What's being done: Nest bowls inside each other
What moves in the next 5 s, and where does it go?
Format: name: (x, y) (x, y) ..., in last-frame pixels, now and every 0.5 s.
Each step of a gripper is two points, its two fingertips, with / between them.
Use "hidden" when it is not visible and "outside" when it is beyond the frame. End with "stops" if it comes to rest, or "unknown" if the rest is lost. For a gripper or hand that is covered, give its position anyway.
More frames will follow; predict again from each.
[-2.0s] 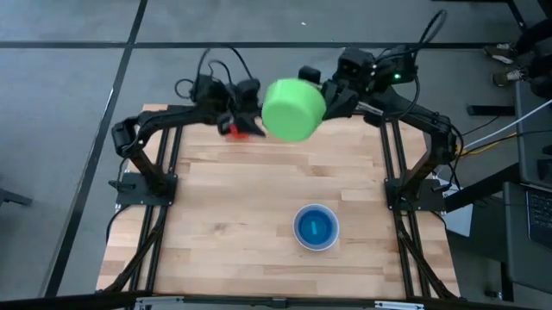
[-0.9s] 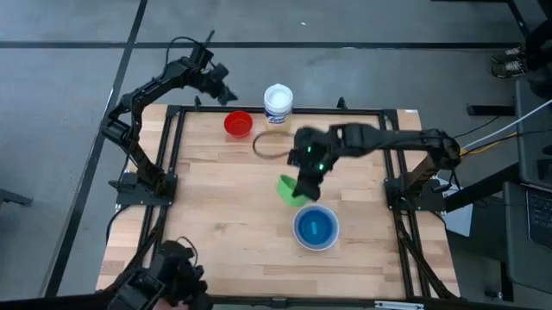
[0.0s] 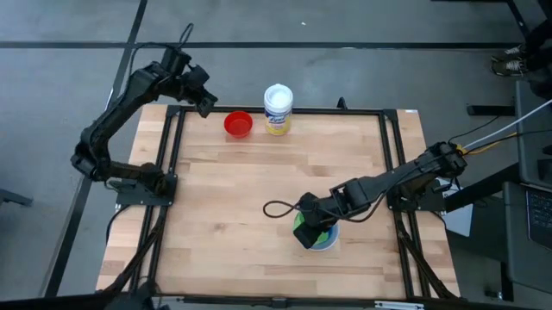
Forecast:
green bowl: (311, 227) (320, 226) (322, 217) (321, 218) (321, 219) stops
robot's left gripper: (217, 100)/(217, 100) (212, 99)/(212, 99) (212, 99)/(212, 99) (212, 98)/(212, 98) (211, 96)/(213, 98) (210, 95)/(212, 97) (210, 95)/(212, 97) (211, 97)/(212, 99) (214, 113)/(215, 115) (220, 98)/(221, 100) (231, 120)/(233, 125)
robot's right gripper: (305, 236)/(305, 236) (315, 230)/(315, 230) (312, 222)/(312, 222) (312, 223)/(313, 222) (308, 227)/(317, 220) (320, 226)/(326, 221) (305, 218)/(314, 213) (298, 222)/(306, 217) (304, 224)/(310, 219) (265, 148)/(267, 145) (270, 131)/(269, 126)

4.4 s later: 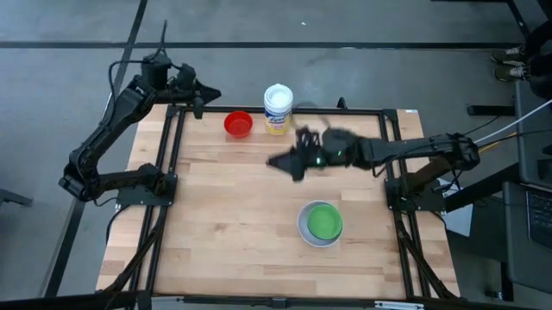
red bowl: (238, 124) (238, 124) (238, 124) (238, 124) (238, 124) (234, 125) (249, 127) (244, 160) (251, 170) (257, 173) (257, 174)
robot's left gripper: (220, 93)/(221, 94) (227, 117)/(229, 121) (235, 132)/(236, 137) (236, 132)/(238, 137) (236, 132)/(238, 137) (235, 139)/(236, 143) (252, 134)/(252, 134) (223, 161)/(223, 161) (228, 175)/(228, 175) (234, 177)/(234, 177) (235, 177)/(235, 177)
robot's right gripper: (266, 164)/(269, 160) (269, 133)/(268, 128) (272, 131)/(271, 125) (273, 135)/(271, 129) (274, 136)/(272, 130) (274, 139)/(271, 133) (274, 135)/(272, 129) (282, 135)/(276, 128) (292, 156)/(282, 150) (287, 163)/(277, 157) (285, 168)/(275, 163)

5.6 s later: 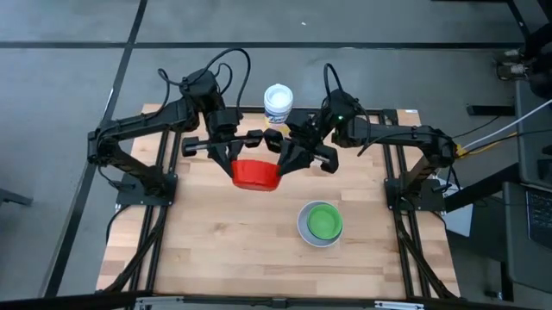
green bowl: (324, 221) (324, 221) (324, 221) (324, 221) (324, 222) (325, 220) (326, 212) (326, 208) stops
red bowl: (256, 175) (272, 191) (282, 195) (313, 214) (324, 218) (328, 218) (327, 209) (327, 206) stops
blue bowl: (323, 222) (323, 222) (323, 222) (323, 222) (323, 222) (323, 221) (325, 214) (325, 210) (325, 206) stops
large grey bowl: (319, 224) (319, 224) (319, 224) (319, 224) (319, 224) (320, 223) (324, 216) (324, 213) (325, 209) stops
robot's left gripper: (232, 176)/(231, 176) (242, 144)/(233, 146) (241, 78)/(242, 82) (235, 84)/(236, 88) (246, 94)/(247, 98) (253, 102)/(253, 105) stops
robot's right gripper: (277, 174)/(275, 174) (288, 188)/(288, 188) (282, 199)/(282, 199) (302, 218)/(302, 218) (311, 220)/(311, 220) (315, 220)/(315, 220) (314, 209)/(314, 209) (314, 206)/(314, 206) (303, 209)/(315, 205) (305, 191)/(312, 189) (305, 213)/(305, 212)

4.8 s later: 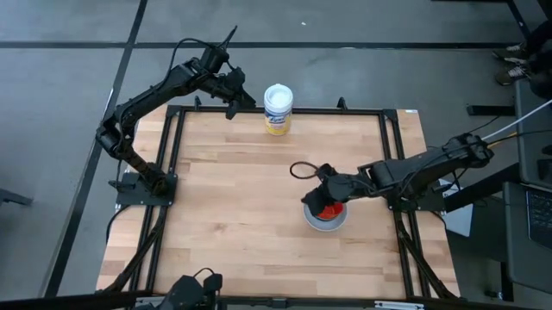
robot's left gripper: (255, 103)/(255, 106) (255, 103)/(255, 106) (253, 107)/(253, 110) (253, 107)/(253, 110) (272, 144)/(272, 149) (273, 98)/(271, 105) (162, 79)/(159, 87) (80, 130)/(78, 137) (91, 152)/(90, 158) (96, 153)/(97, 159) (117, 148)/(119, 152)
robot's right gripper: (302, 201)/(302, 201) (313, 222)/(313, 221) (318, 212)/(318, 212) (305, 203)/(305, 203) (290, 179)/(294, 176) (293, 134)/(299, 122) (338, 117)/(344, 105) (391, 118)/(395, 108) (407, 117)/(411, 112) (424, 122)/(427, 119) (464, 138)/(468, 136)

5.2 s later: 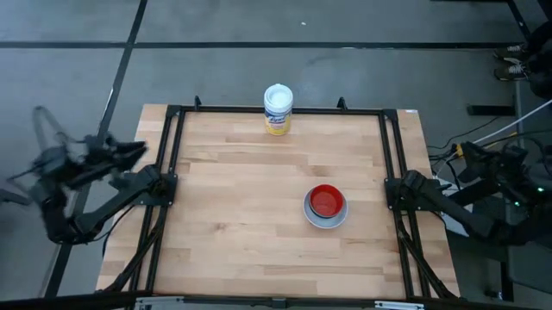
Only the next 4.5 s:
robot's left gripper: (145, 142)/(147, 146) (201, 135)/(201, 139) (210, 135)/(211, 138) (213, 140)/(214, 143) (214, 141)/(215, 144) (221, 155)/(222, 158) (224, 164)/(224, 167) (224, 176)/(224, 179) (224, 180)/(224, 184) (224, 181)/(224, 185)
robot's right gripper: (461, 144)/(466, 142) (457, 147)/(463, 145) (427, 136)/(434, 133) (377, 123)/(382, 118) (358, 134)/(362, 130) (344, 154)/(346, 150) (342, 157)/(345, 152) (341, 162)/(343, 154) (341, 163)/(343, 156) (340, 167)/(341, 160)

